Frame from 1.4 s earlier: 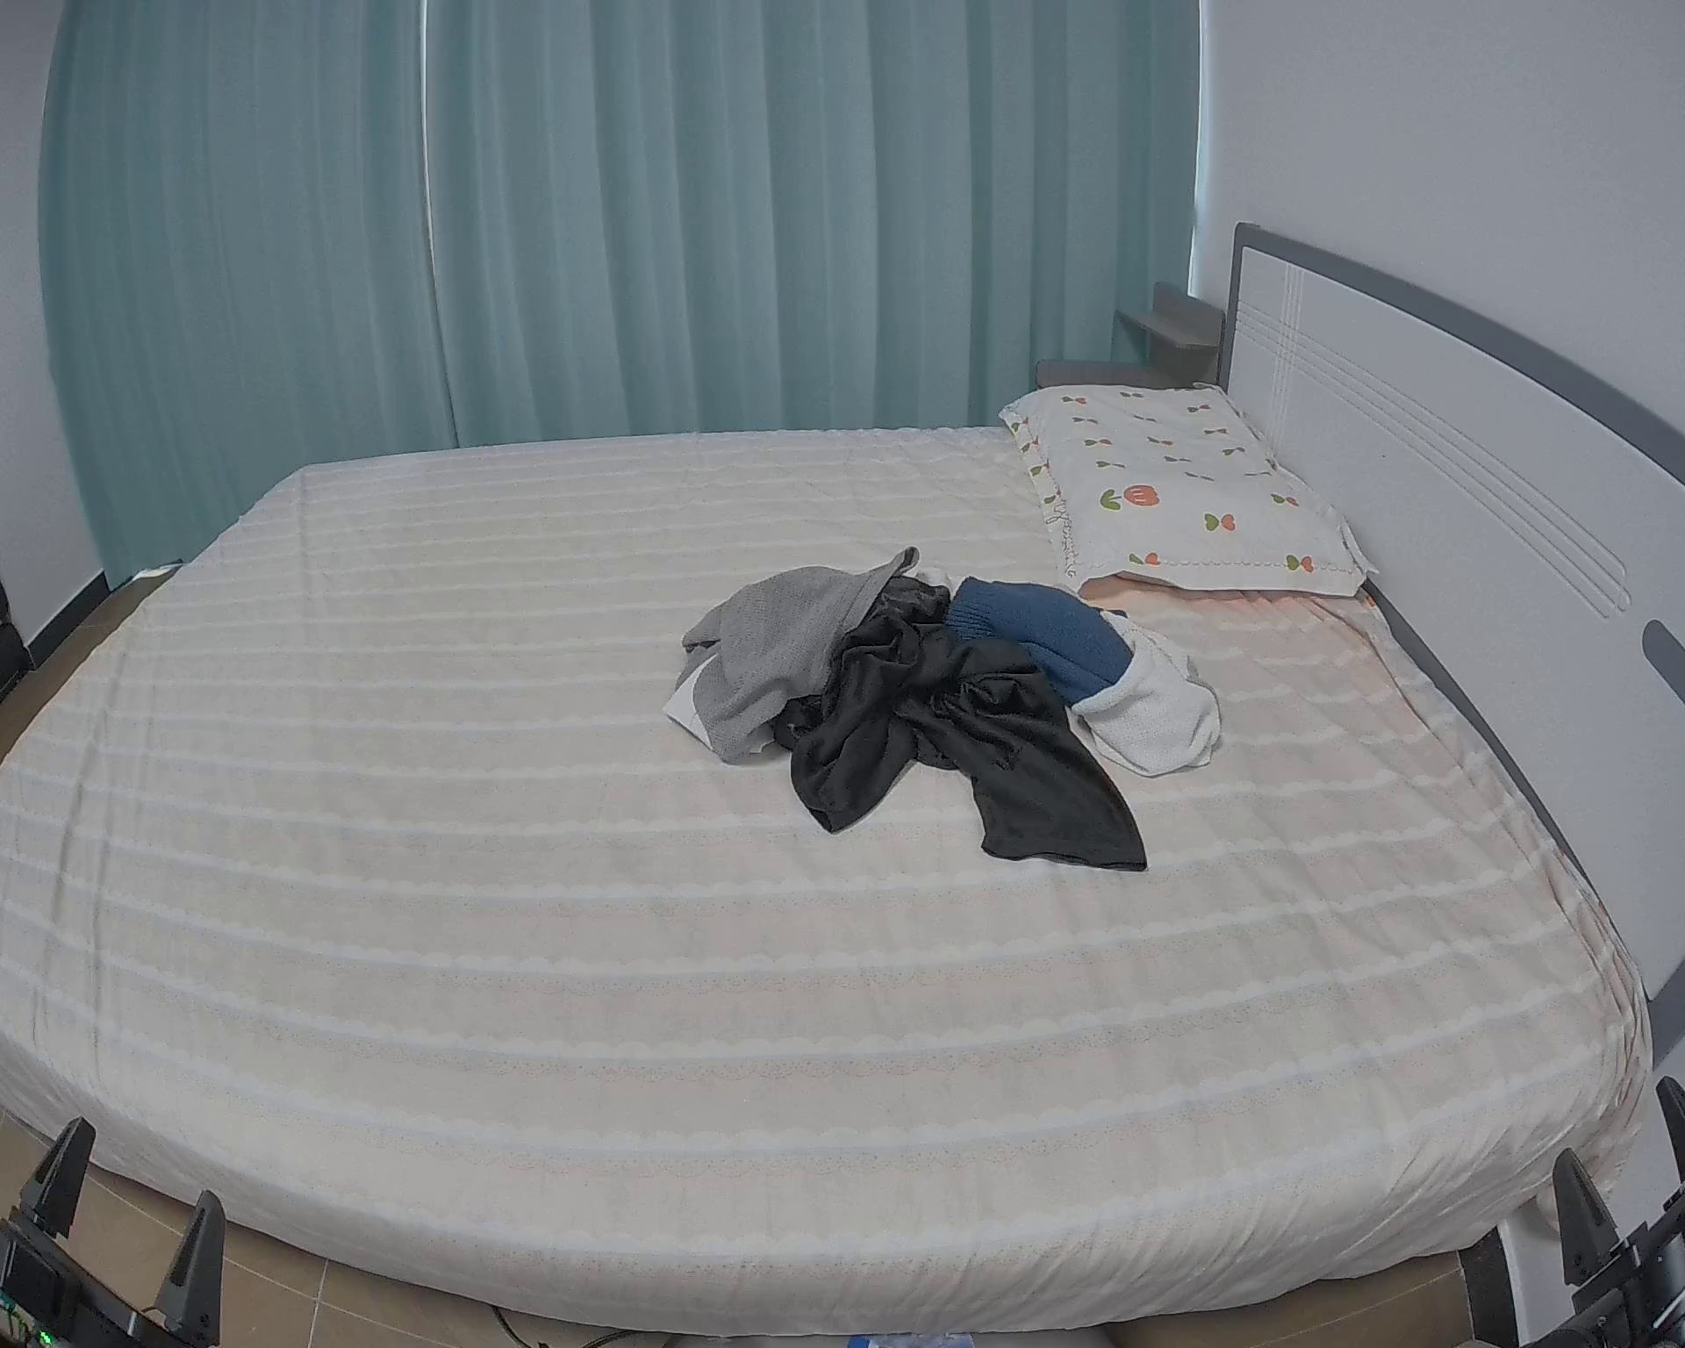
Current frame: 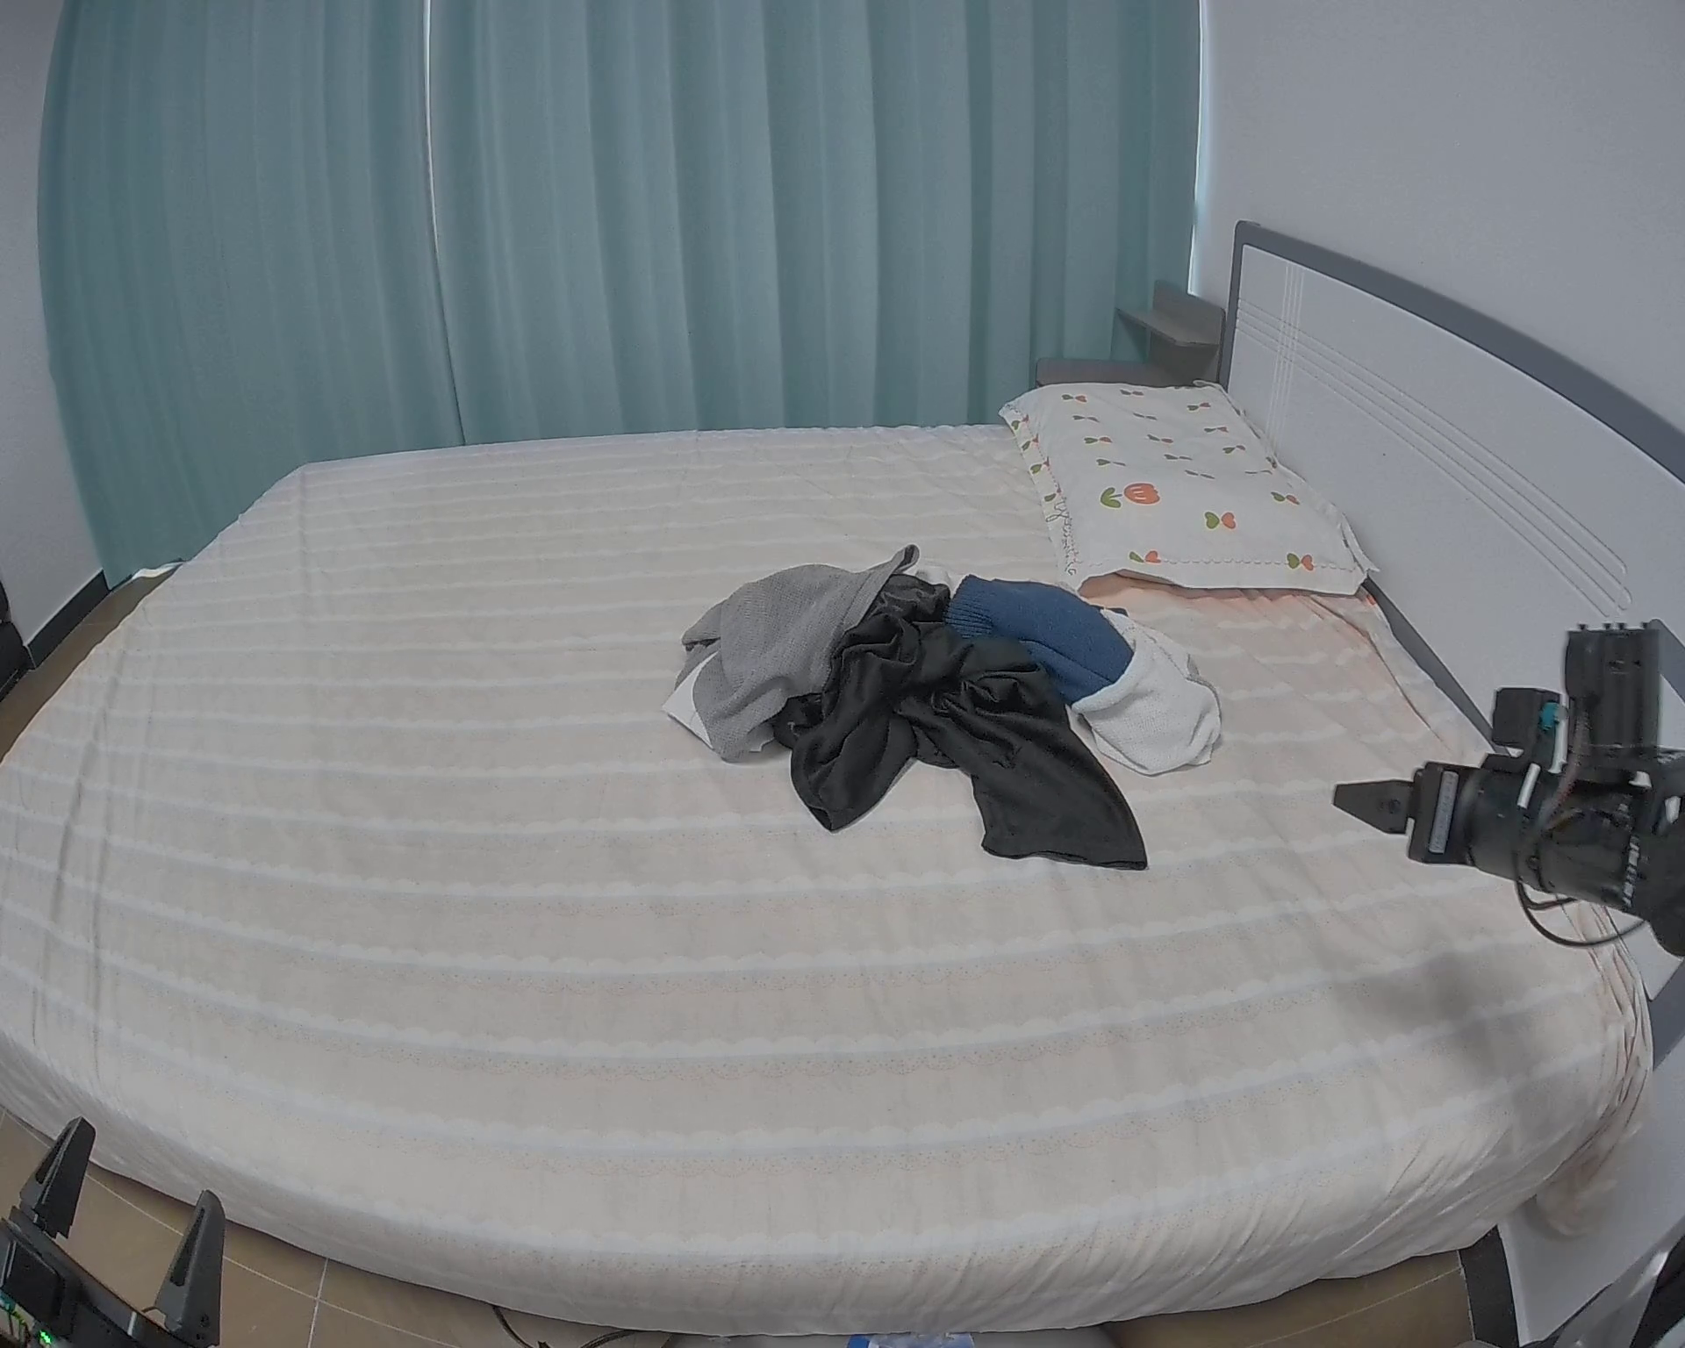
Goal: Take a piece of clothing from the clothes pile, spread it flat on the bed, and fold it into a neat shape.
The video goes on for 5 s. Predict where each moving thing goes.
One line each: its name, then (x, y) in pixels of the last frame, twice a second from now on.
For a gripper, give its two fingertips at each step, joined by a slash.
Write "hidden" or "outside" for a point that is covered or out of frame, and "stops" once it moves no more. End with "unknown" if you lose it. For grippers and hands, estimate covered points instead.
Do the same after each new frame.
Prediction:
black T-shirt: (953, 735) (952, 734) (951, 733) (951, 732) (988, 751) (1025, 770) (1118, 787) (1109, 776) (1100, 766) stops
robot's left gripper: (91, 1126)/(212, 1197) (91, 1126)/(212, 1197) (91, 1126)/(211, 1197) (91, 1125)/(211, 1196) (91, 1126)/(212, 1197) (86, 1118)/(206, 1193) (84, 952)/(186, 1026) (390, 965)/(516, 1013) (661, 984)/(799, 1024) (776, 934)/(904, 962) (818, 876)/(933, 893)
robot's right gripper: (1330, 774)/(1430, 787) (1161, 737)/(1252, 772) (1058, 808)/(1147, 841) (1087, 827)/(1093, 830) (1113, 825)/(1118, 830) (1238, 688)/(1242, 695) (1289, 564)/(1292, 572) (1271, 463)/(1273, 472) (1235, 396)/(1238, 406) (1212, 380)/(1215, 390) (1226, 367)/(1228, 377)

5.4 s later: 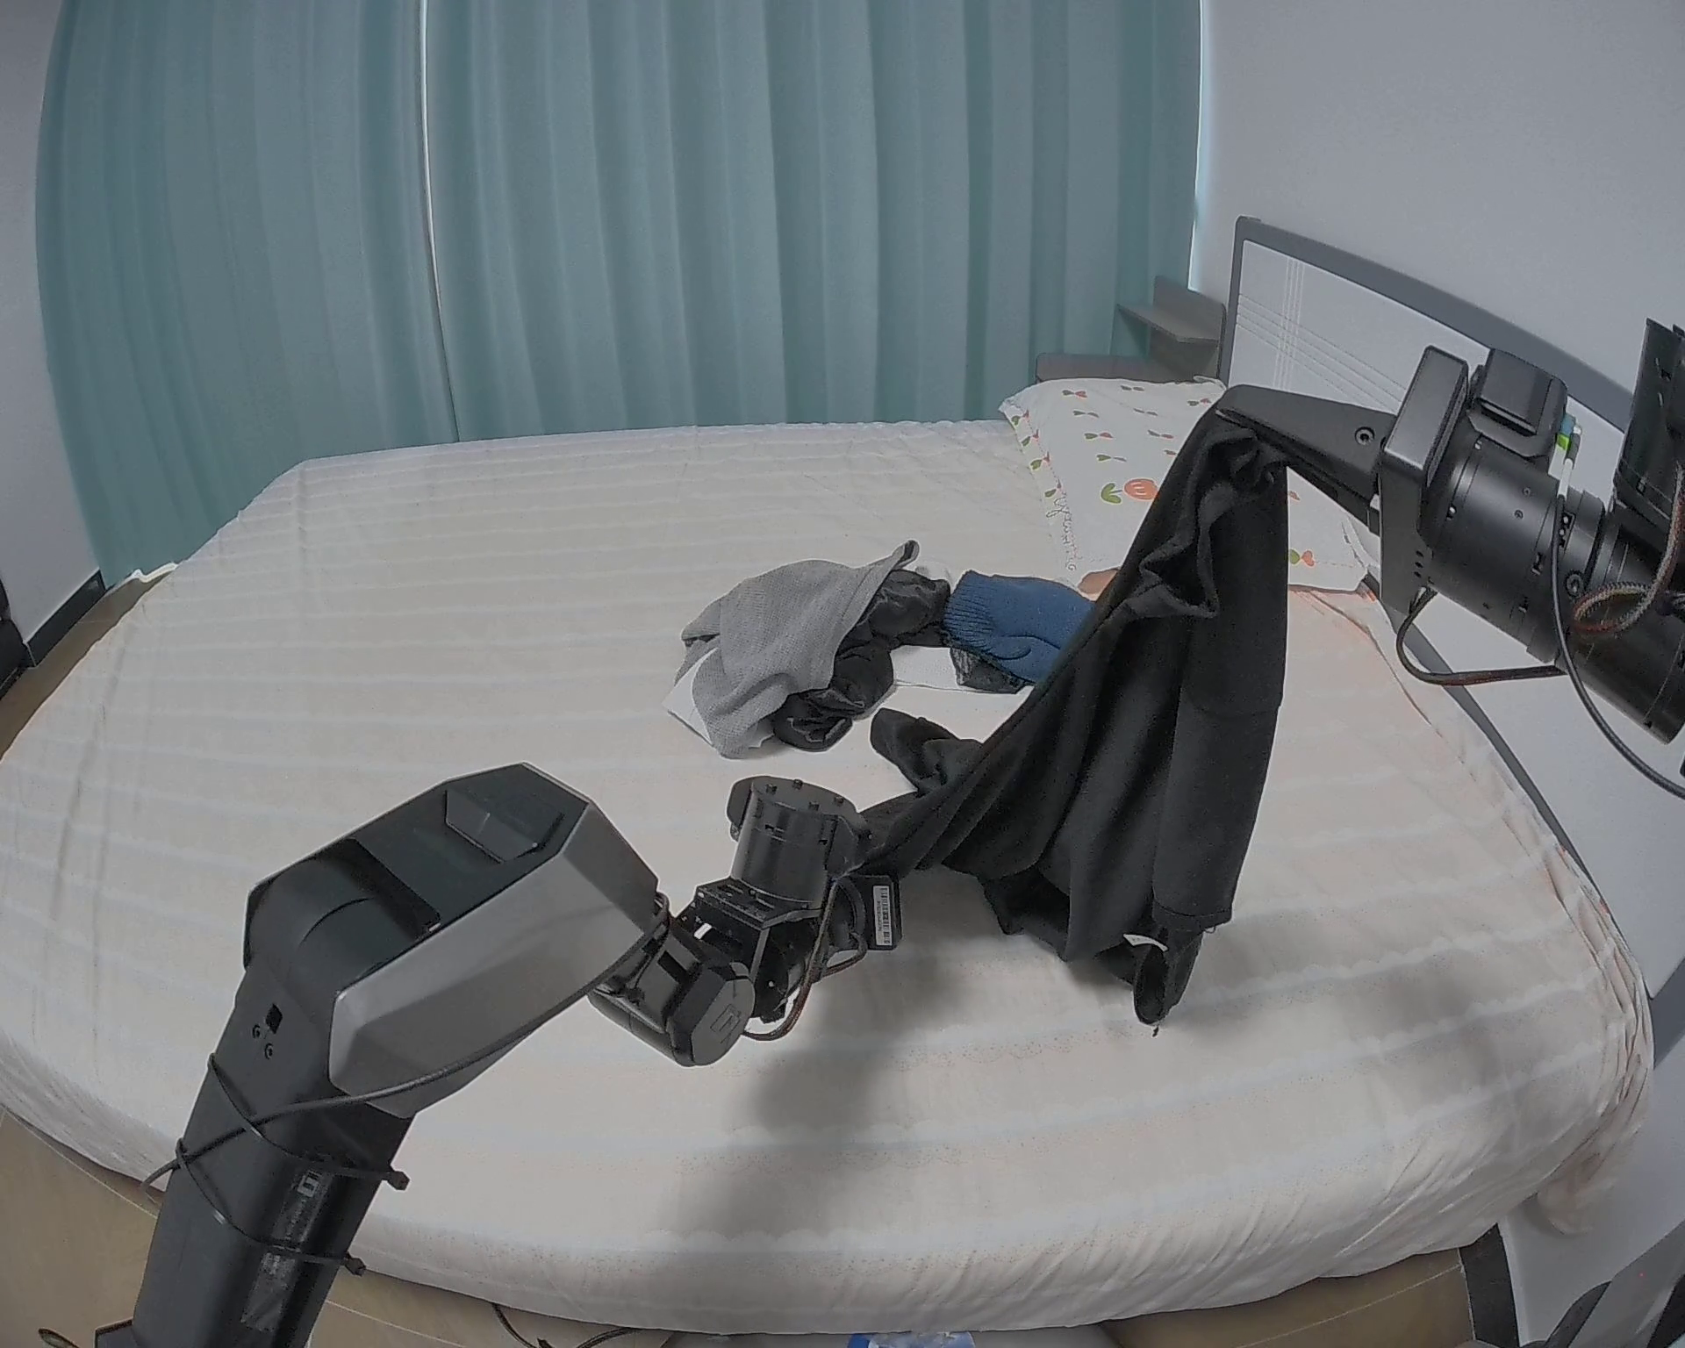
black T-shirt: (1106, 758) (1055, 754) (1001, 777) (943, 900) (927, 929) (927, 916) (941, 902) (949, 894) (942, 908) (952, 915) (956, 930)
robot's left gripper: (846, 878)/(853, 877) (779, 750)/(788, 748) (642, 609)/(651, 602) (659, 783)/(667, 777) (644, 854)/(651, 847) (620, 867)/(627, 860) (596, 832)/(602, 824) (545, 817)/(551, 809) (531, 812)/(538, 804) (541, 822)/(548, 814) (518, 815)/(525, 807)
robot's right gripper: (1242, 387)/(1245, 396) (1213, 470)/(1217, 477) (1260, 389)/(1264, 397) (1235, 668)/(1239, 675) (1213, 744)/(1216, 751) (1229, 747)/(1234, 754) (1231, 720)/(1236, 727) (1235, 695)/(1239, 702) (1247, 699)/(1252, 706) (1257, 699)/(1261, 706) (1264, 675)/(1268, 682)

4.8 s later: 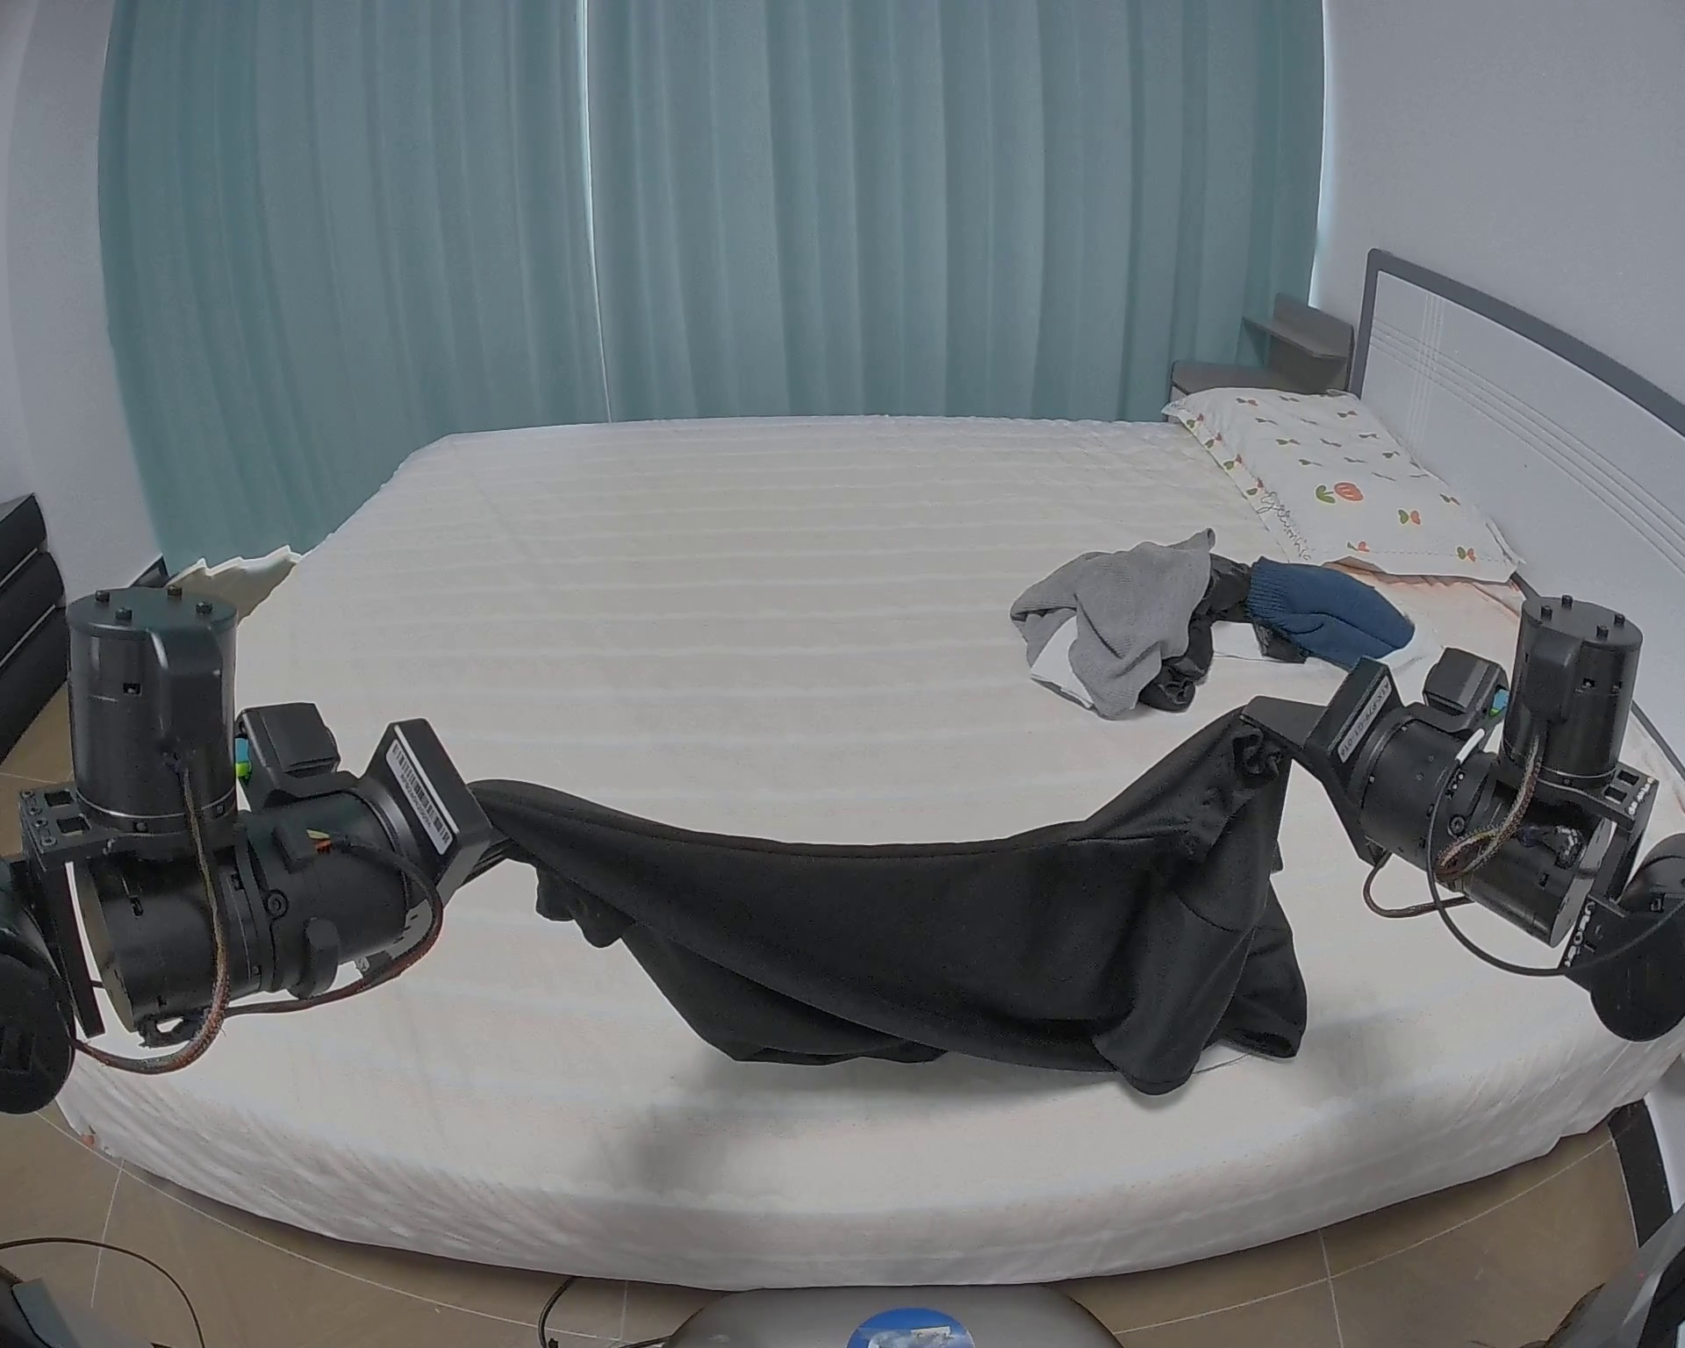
black T-shirt: (958, 921) (952, 942) (946, 962) (941, 926) (938, 807) (938, 729) (956, 819) (965, 929) (947, 1015) (940, 1044) (940, 1046)
robot's left gripper: (538, 820)/(544, 812) (508, 840)/(514, 832) (479, 915)/(485, 908) (411, 928)/(416, 921) (300, 655)/(303, 642) (442, 543)/(449, 532) (546, 598)/(552, 590) (610, 727)/(616, 720) (613, 851)/(675, 789) (570, 871)/(648, 786) (570, 904)/(650, 823)
robot's right gripper: (1260, 691)/(1263, 699) (1267, 667)/(1271, 674) (1288, 713)/(1292, 720) (1393, 691)/(1396, 698) (1634, 264)/(1634, 275) (1450, 191)/(1454, 200) (1314, 278)/(1319, 285) (1217, 450)/(1222, 457) (1124, 635)/(1176, 686) (1179, 648)/(1231, 734) (1207, 719)/(1247, 816)

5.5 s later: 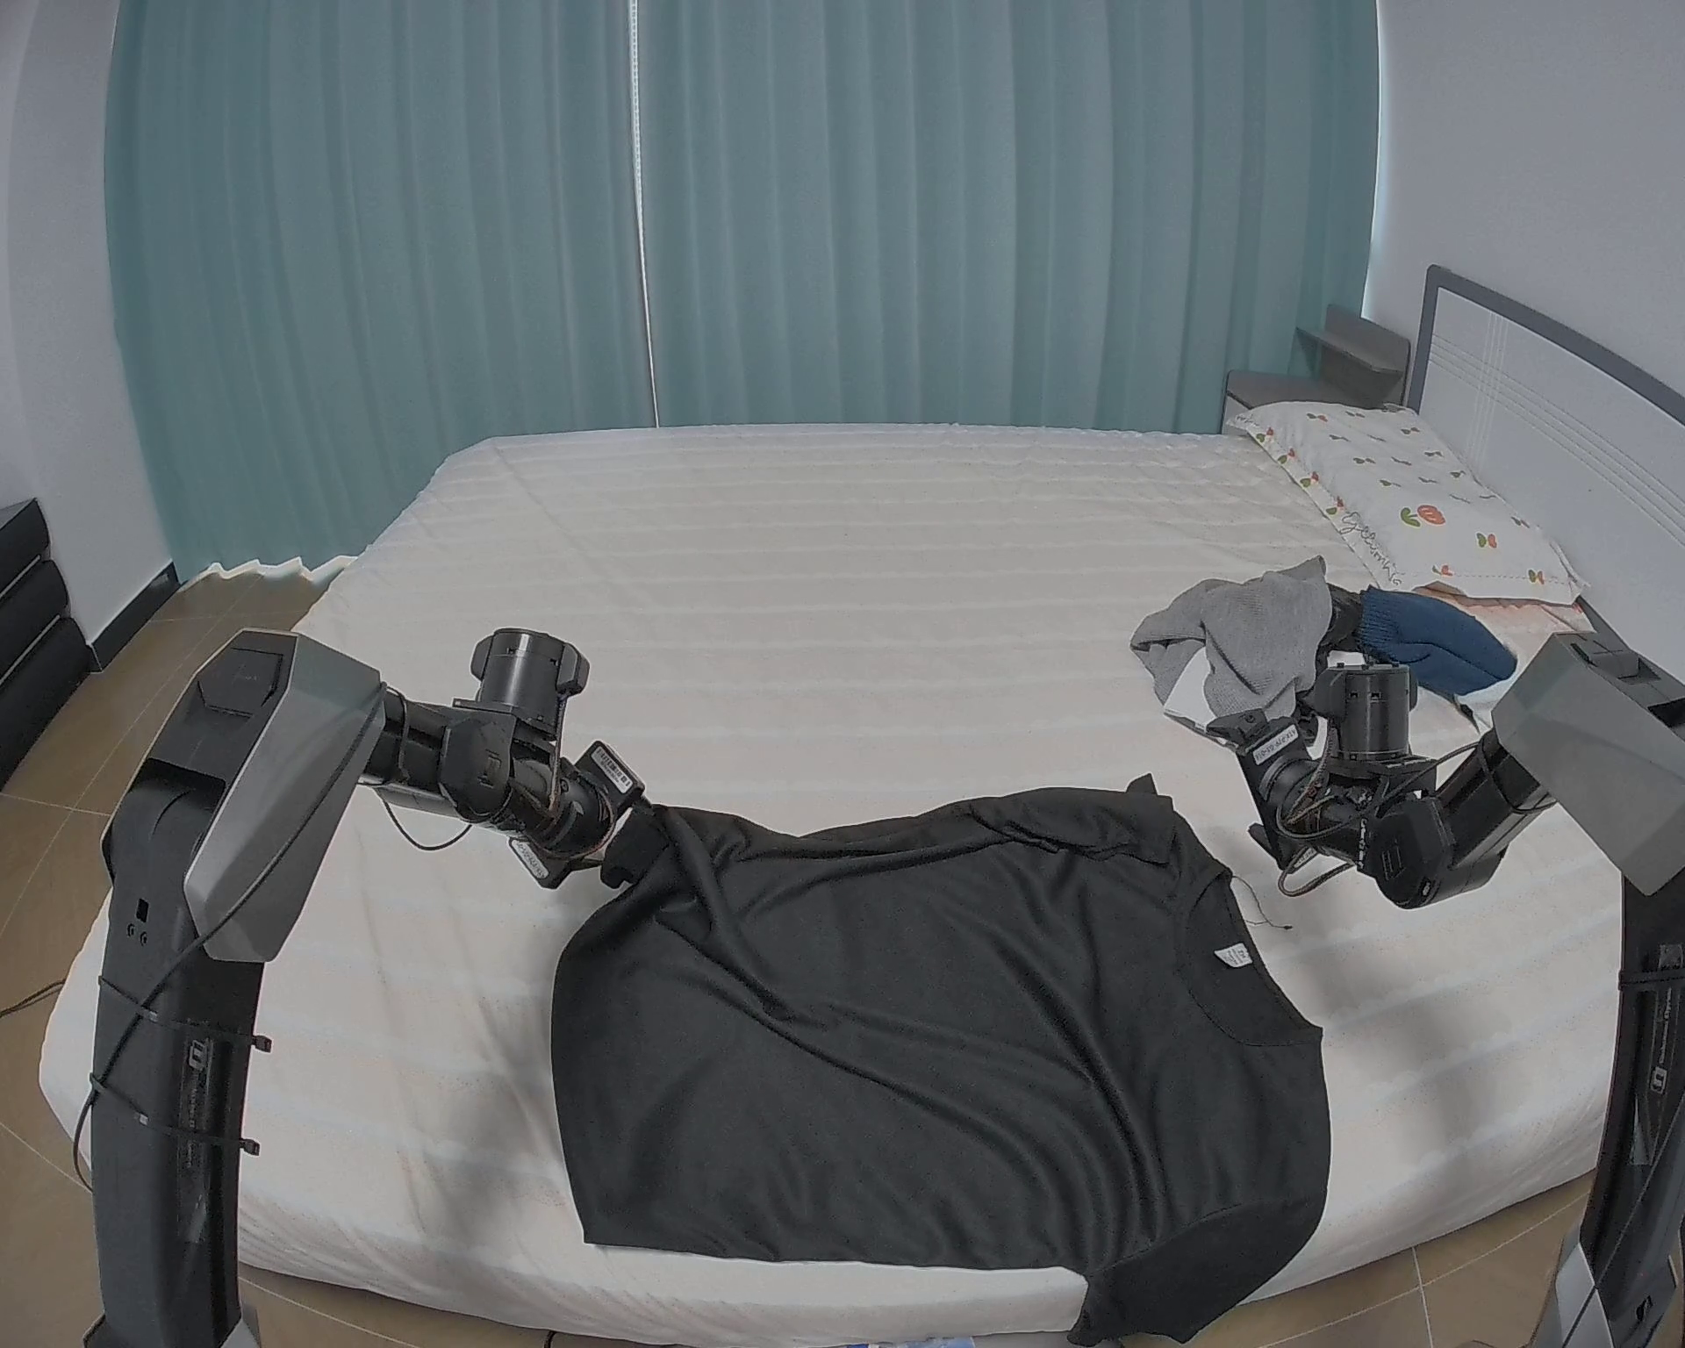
robot's left gripper: (612, 849)/(639, 821) (587, 753)/(591, 748) (560, 708)/(565, 700) (535, 831)/(598, 746) (516, 954)/(579, 861) (540, 1012)/(597, 909) stops
robot's right gripper: (1217, 721)/(1254, 818) (1199, 712)/(1236, 809) (1146, 682)/(1192, 775) (1101, 721)/(1153, 810) (1075, 751)/(1137, 834) (1067, 770)/(1141, 851) (1025, 811)/(1102, 886) (1044, 704)/(1107, 779) (1101, 627)/(1162, 687) (1119, 739)/(1188, 777) (1139, 776)/(1163, 789)

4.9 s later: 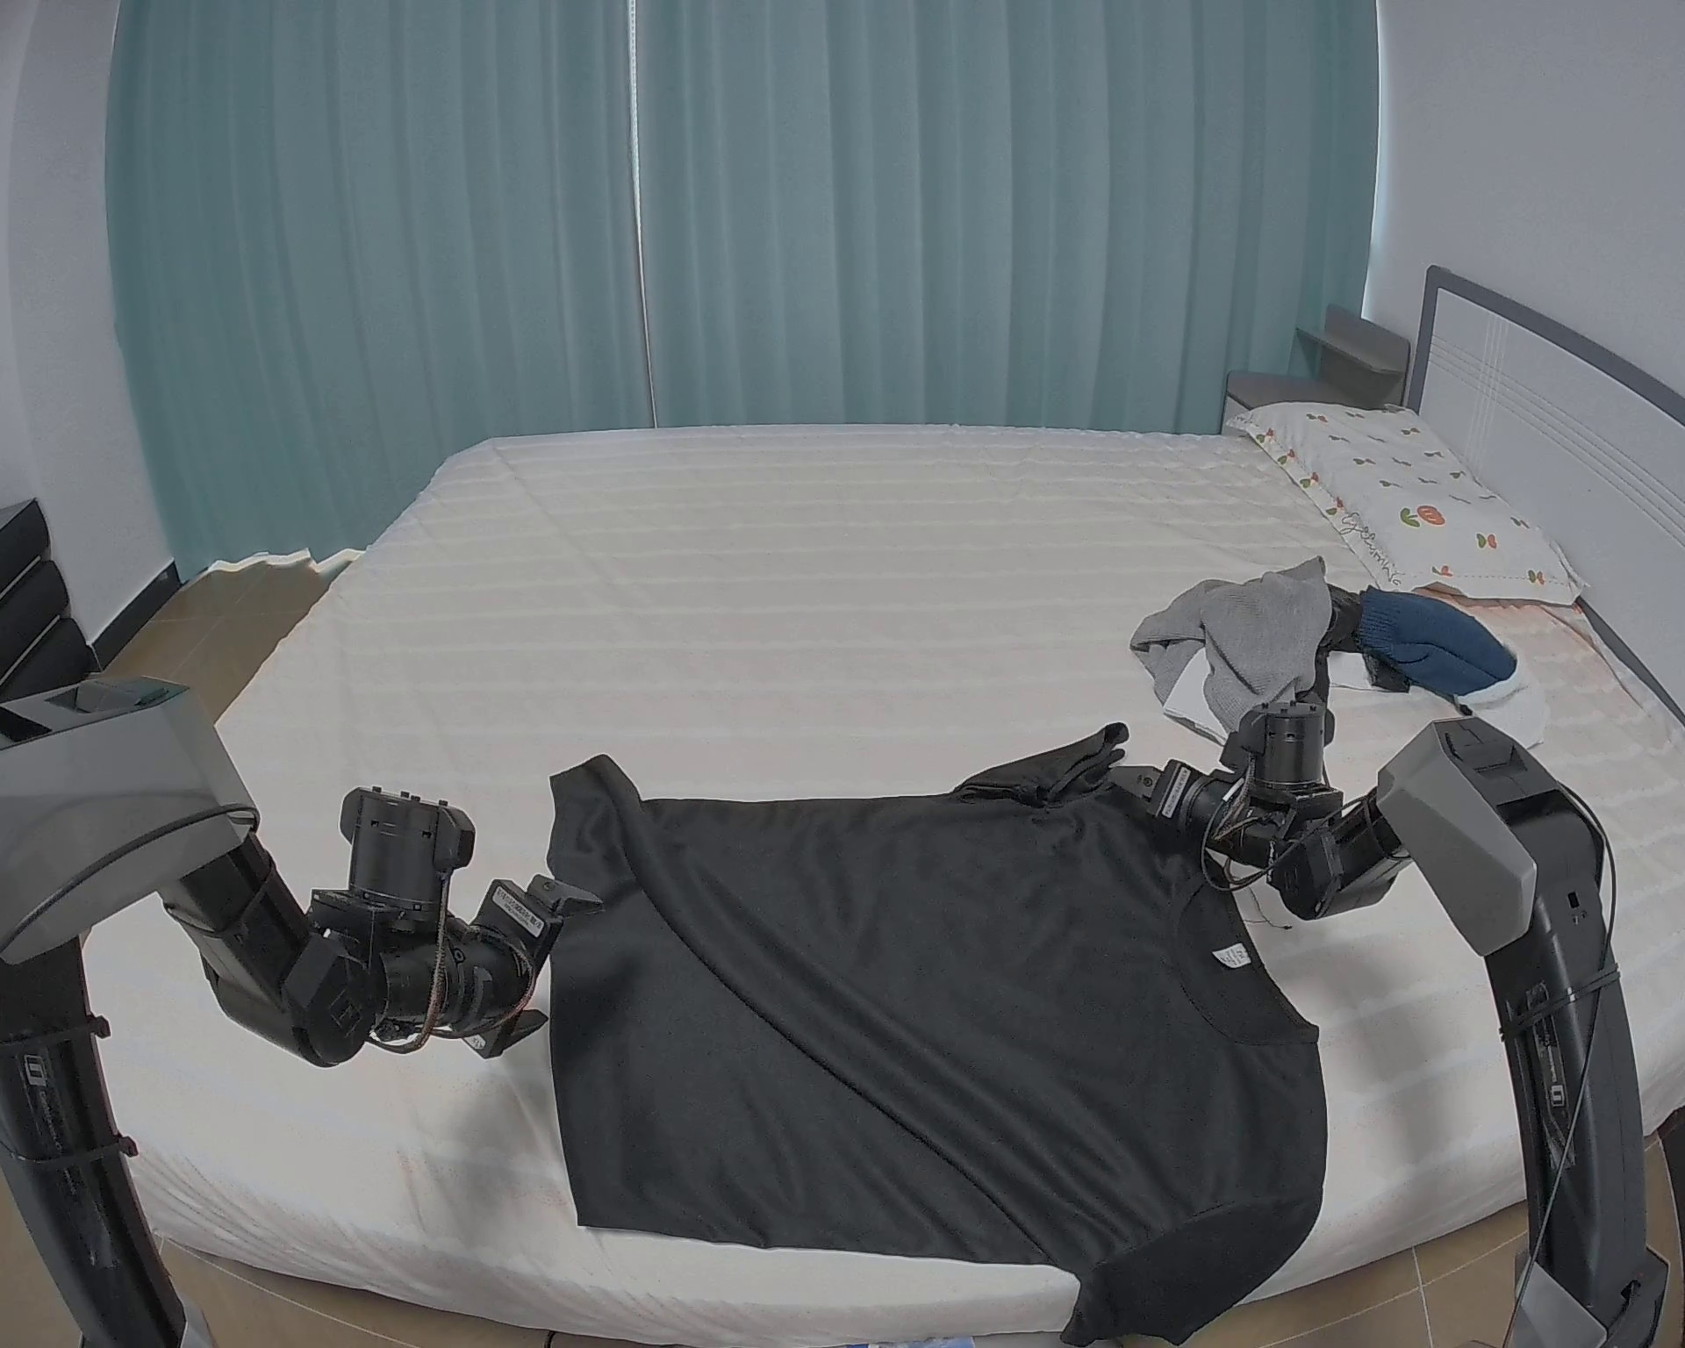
black T-shirt: (935, 1029) (935, 1029) (935, 1029) (937, 1023) (941, 1013) (945, 1003) (943, 1000) (943, 1000) (943, 991) (943, 946) (936, 931)
robot's left gripper: (544, 1015)/(597, 909) (544, 1014)/(597, 908) (544, 1013)/(597, 906) (544, 1014)/(598, 908) (544, 1014)/(597, 909) (544, 1015)/(597, 909) (544, 1018)/(599, 913) (533, 1011)/(585, 903) (524, 1063)/(581, 955) (533, 1096)/(593, 989) (545, 1106)/(609, 1000)
robot's right gripper: (1123, 766)/(1177, 794) (1163, 746)/(1167, 748) (1162, 751)/(1180, 761) (1115, 782)/(1180, 818) (1156, 781)/(1160, 783) (1188, 699)/(1192, 702) (1179, 701)/(1222, 730) (1186, 728)/(1251, 780) (1252, 828)/(1310, 904) (1270, 875)/(1326, 956) (1254, 906)/(1314, 982)

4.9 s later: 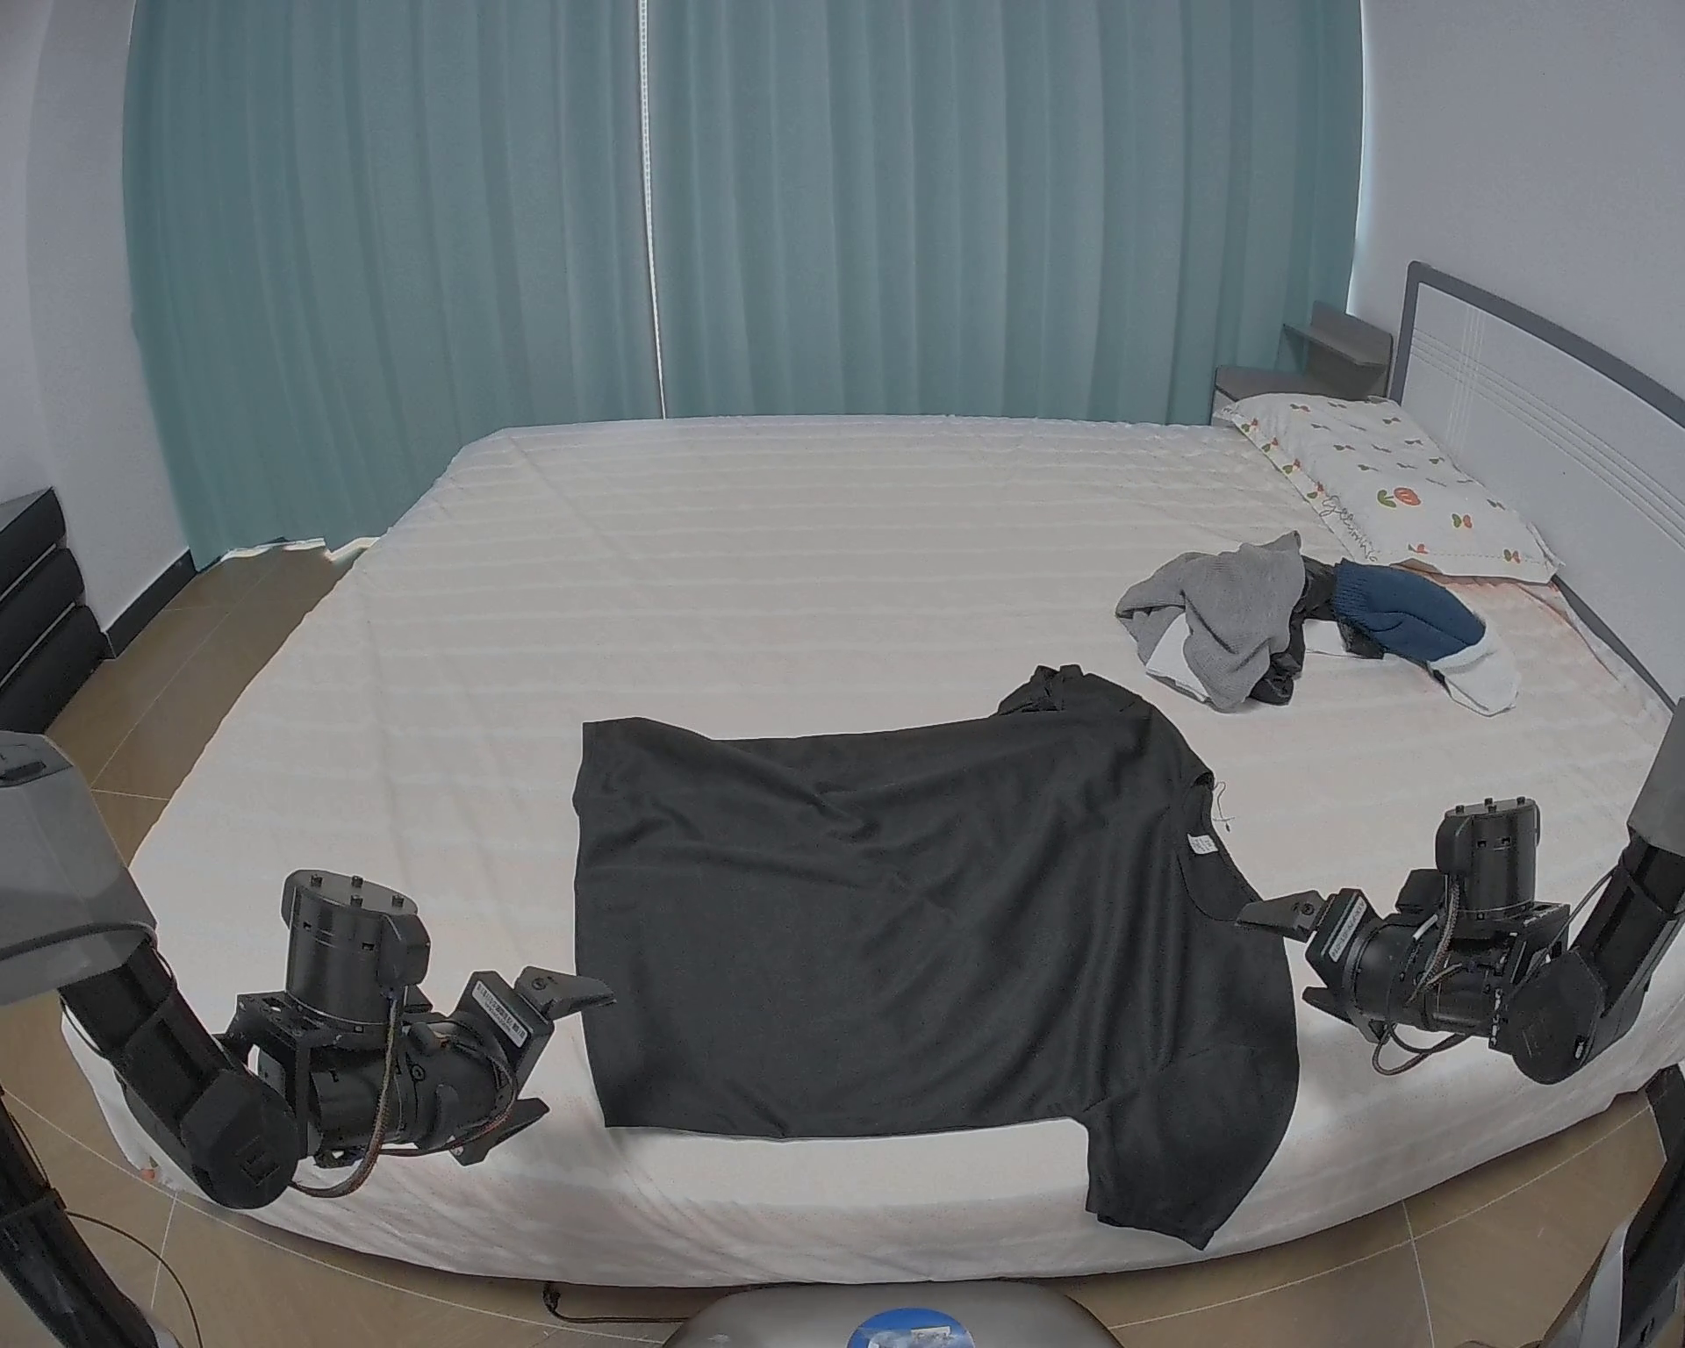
black T-shirt: (948, 929) (890, 937) (890, 945) (890, 945) (891, 945) stops
robot's left gripper: (547, 1106)/(610, 1000) (558, 1132)/(630, 1033) (580, 1169)/(674, 1092) (524, 1126)/(610, 1047) (540, 1055)/(545, 1050) (575, 1018)/(581, 1014) (663, 1035)/(683, 1026) (659, 1076)/(773, 1028) (562, 1087)/(661, 1017) (548, 1107)/(634, 1029) (579, 1066)/(586, 1058)
robot's right gripper: (1253, 904)/(1314, 981) (1243, 920)/(1306, 994) (1238, 929)/(1301, 1003) (1227, 943)/(1293, 1014) (1223, 955)/(1289, 1025) (1222, 964)/(1289, 1034) stops

